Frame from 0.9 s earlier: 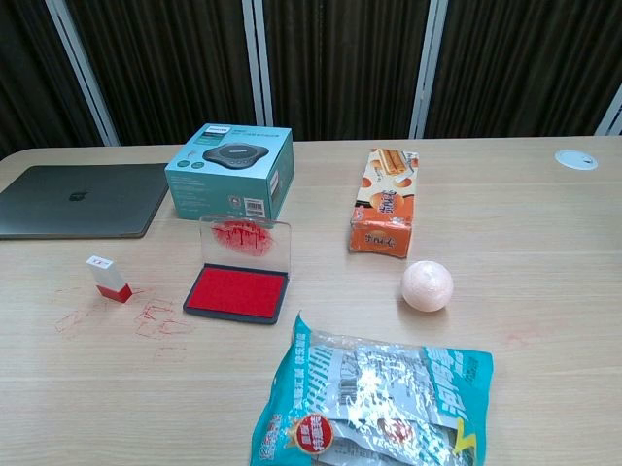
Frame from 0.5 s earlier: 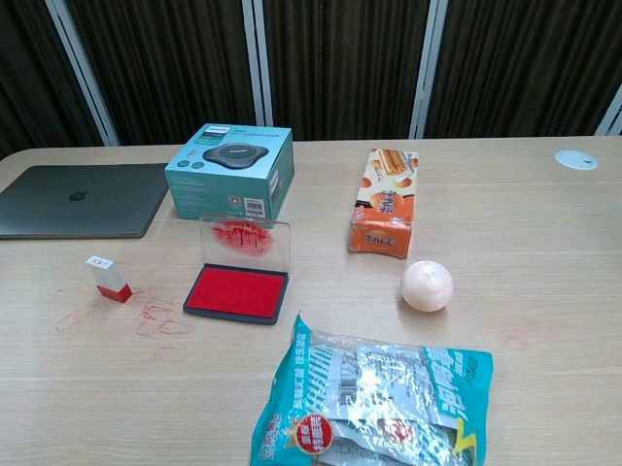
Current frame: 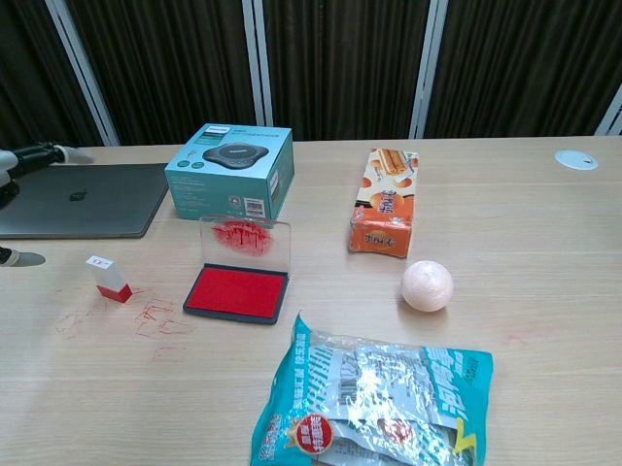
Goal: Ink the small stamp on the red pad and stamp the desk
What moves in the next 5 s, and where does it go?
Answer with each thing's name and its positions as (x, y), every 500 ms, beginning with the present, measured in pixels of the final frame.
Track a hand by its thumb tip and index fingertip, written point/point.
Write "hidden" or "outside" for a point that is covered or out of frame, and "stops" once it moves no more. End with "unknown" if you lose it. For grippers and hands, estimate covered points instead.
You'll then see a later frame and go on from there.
small white stamp with red base: (109, 279) (109, 279) (109, 279) (109, 279) (108, 279) (109, 280) (122, 273) (179, 268) (209, 268) (213, 276) (213, 284)
left robot hand: (44, 259)/(92, 159) (77, 290)/(124, 234) (92, 286)/(127, 250) (93, 282)/(122, 255) (97, 278)/(112, 263) (100, 278)/(111, 266) (114, 271)/(124, 257) (173, 264)/(182, 248) (207, 263)/(215, 247) (212, 272)/(220, 257) (213, 282)/(221, 265)

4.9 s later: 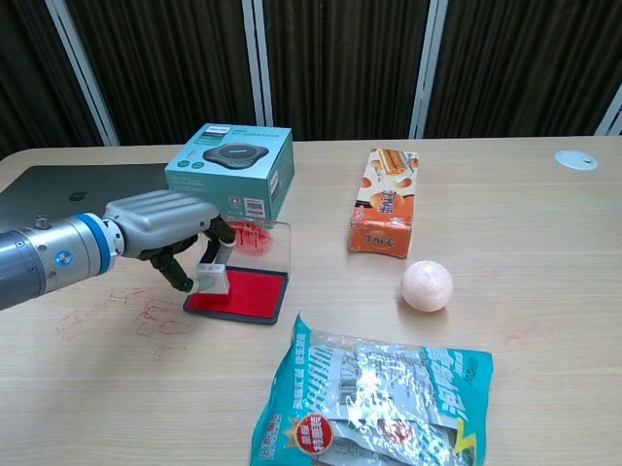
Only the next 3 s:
small white stamp with red base: (213, 284) (212, 284) (196, 276) (144, 258) (129, 279) (137, 290) (138, 290)
left robot hand: (213, 282)/(221, 265) (213, 282)/(220, 264) (197, 274)/(203, 256) (143, 255)/(150, 238) (126, 276)/(134, 259) (129, 286)/(143, 268) (126, 284)/(155, 250)

